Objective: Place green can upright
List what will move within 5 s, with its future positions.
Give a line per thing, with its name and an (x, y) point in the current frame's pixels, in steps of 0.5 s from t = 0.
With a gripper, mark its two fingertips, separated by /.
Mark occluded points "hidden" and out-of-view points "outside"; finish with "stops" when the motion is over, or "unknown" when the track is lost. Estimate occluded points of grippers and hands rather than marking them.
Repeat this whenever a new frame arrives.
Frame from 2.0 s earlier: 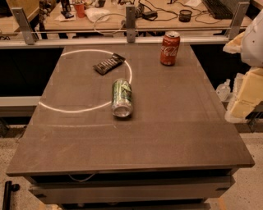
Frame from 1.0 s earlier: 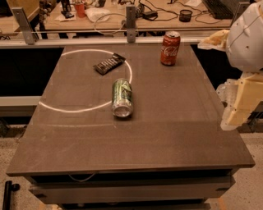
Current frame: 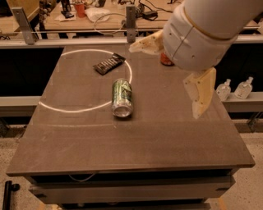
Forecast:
robot gripper: (129, 50)/(196, 118) (113, 48)/(186, 91) (97, 54)/(168, 75) (90, 63)/(160, 80) (84, 72)/(151, 85) (77, 81)/(143, 90) (71, 89)/(137, 96) (80, 94)/(145, 101) (87, 98)/(148, 103) (95, 102)/(148, 103) (108, 106)/(137, 105)

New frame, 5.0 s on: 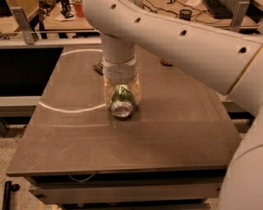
green can: (122, 98) (122, 97) (120, 96) (120, 96) (124, 98) (132, 97) (139, 89) (141, 84) (148, 82) (152, 82) (153, 82)
robot gripper: (108, 106)/(137, 105) (109, 104)/(135, 103) (107, 103)/(133, 102) (107, 103)/(133, 102) (111, 103)/(138, 100) (119, 105)/(145, 99) (127, 97)/(153, 89) (128, 90)/(155, 82) (134, 86)/(161, 79) (139, 84)/(165, 78) (139, 83)/(167, 79)

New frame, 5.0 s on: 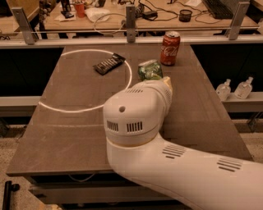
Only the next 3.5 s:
green can: (153, 82) (152, 84) (152, 84) (149, 87) (148, 90) (151, 91) (157, 93) (154, 96)
robot gripper: (139, 83)/(167, 79) (137, 84)/(167, 82) (137, 84)/(167, 84) (135, 87)/(164, 86) (134, 88)/(163, 89) (137, 86)/(166, 91) (143, 83)/(171, 94) (140, 88)/(168, 98)

